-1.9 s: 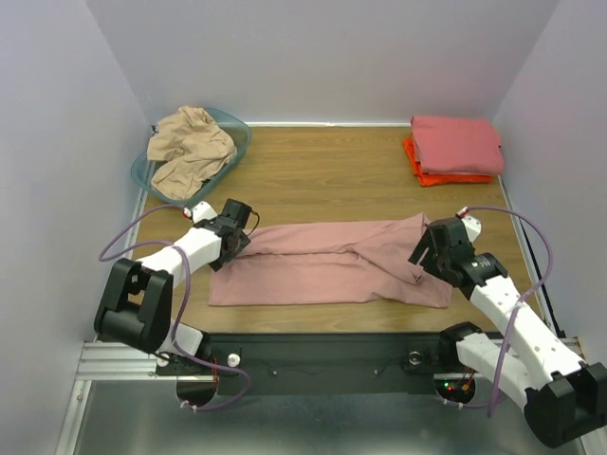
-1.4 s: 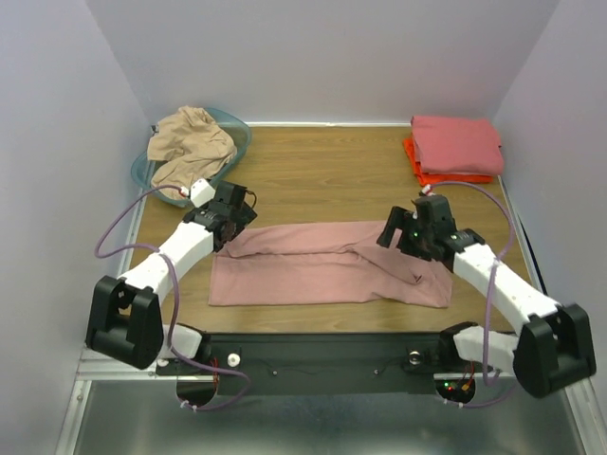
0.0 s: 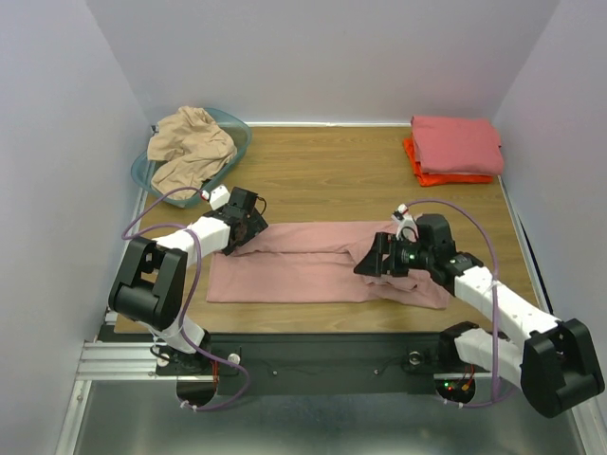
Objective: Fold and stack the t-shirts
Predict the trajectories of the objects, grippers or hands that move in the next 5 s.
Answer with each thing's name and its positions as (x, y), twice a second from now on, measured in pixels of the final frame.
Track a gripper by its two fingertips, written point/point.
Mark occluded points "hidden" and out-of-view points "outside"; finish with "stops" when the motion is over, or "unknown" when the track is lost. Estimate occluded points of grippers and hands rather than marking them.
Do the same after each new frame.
dusty pink printed t-shirt: (329, 263) (328, 263) (322, 270) (322, 270) (322, 268) (314, 245) (332, 236) stops
robot's left gripper: (233, 246)/(258, 228) (233, 246)/(257, 228) (212, 250)/(236, 232) (202, 236)/(225, 214) (244, 249)/(270, 233) (261, 263)/(285, 246) (322, 291)/(346, 275) (329, 278)/(359, 267) (278, 313)/(308, 301) (298, 315)/(306, 312) (306, 322)/(306, 322)
robot's right gripper: (354, 271)/(372, 271) (344, 277)/(367, 276) (349, 279)/(374, 277) (373, 271)/(403, 278) (386, 261)/(416, 271) (344, 190)/(371, 186) (317, 160)/(339, 150) (321, 146)/(345, 135) (364, 212)/(392, 217) (375, 289)/(400, 298) (371, 311)/(391, 319)

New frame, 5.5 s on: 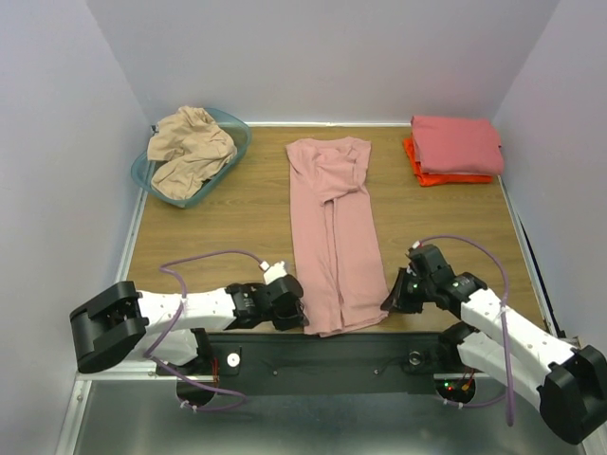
dusty pink printed t-shirt: (336, 235) (334, 218) (332, 202) (331, 199) (331, 198) (331, 198) (330, 197) (330, 195) (329, 194) (333, 205) (336, 234)
robot's left gripper: (307, 321)/(307, 321) (307, 266)/(307, 266) (299, 222)/(299, 222) (283, 217)/(303, 209) (268, 240)/(295, 229) (254, 281)/(278, 266) (248, 284)/(272, 268) (260, 270)/(284, 255) (288, 253)/(300, 247) (302, 259)/(302, 259) (312, 294)/(312, 294)
robot's right gripper: (381, 308)/(382, 308) (374, 259)/(374, 259) (369, 220)/(369, 220) (366, 203)/(379, 207) (337, 224)/(362, 225) (311, 229)/(336, 226) (309, 173)/(337, 167) (352, 198)/(382, 202) (362, 240)/(378, 246) (373, 255)/(373, 255) (389, 276)/(389, 276)

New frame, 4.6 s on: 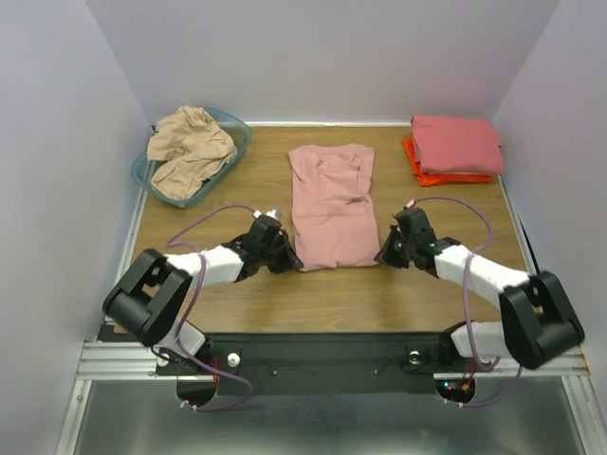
dusty pink printed t-shirt: (334, 207) (337, 239) (340, 219) (340, 210) (336, 209) (335, 207) (334, 207) (324, 209) (327, 204) (379, 172) (425, 141)
robot's left gripper: (301, 264)/(301, 264) (313, 289)/(313, 289) (304, 223)/(304, 223) (295, 194)/(295, 194) (278, 196)/(295, 187) (272, 206)/(297, 193) (256, 259)/(281, 244) (248, 269)/(271, 253) (232, 270)/(258, 252) (222, 260)/(249, 241) (218, 256)/(244, 237)
robot's right gripper: (377, 259)/(377, 259) (390, 270)/(390, 270) (392, 210)/(392, 210) (382, 173)/(382, 173) (362, 169)/(377, 174) (361, 180)/(388, 183) (358, 200)/(383, 196) (347, 199)/(359, 196) (356, 191)/(357, 191) (408, 143)/(408, 143) (441, 103)/(442, 103)

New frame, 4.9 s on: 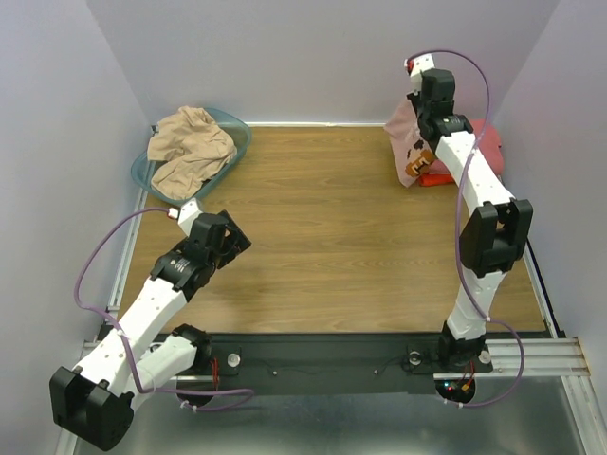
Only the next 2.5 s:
dusty pink printed t-shirt: (423, 142) (439, 133) (452, 138) (458, 141) stops
robot's left gripper: (218, 257)/(245, 237) (217, 257)/(245, 238) (218, 254)/(246, 235) (220, 253)/(247, 235) (229, 252)/(256, 235) (233, 256)/(258, 239)
robot's right gripper: (438, 107)/(438, 106) (461, 98)/(462, 98) (493, 119)/(494, 119) (480, 124)/(512, 124) (431, 136)/(466, 145) (418, 227)/(445, 241)

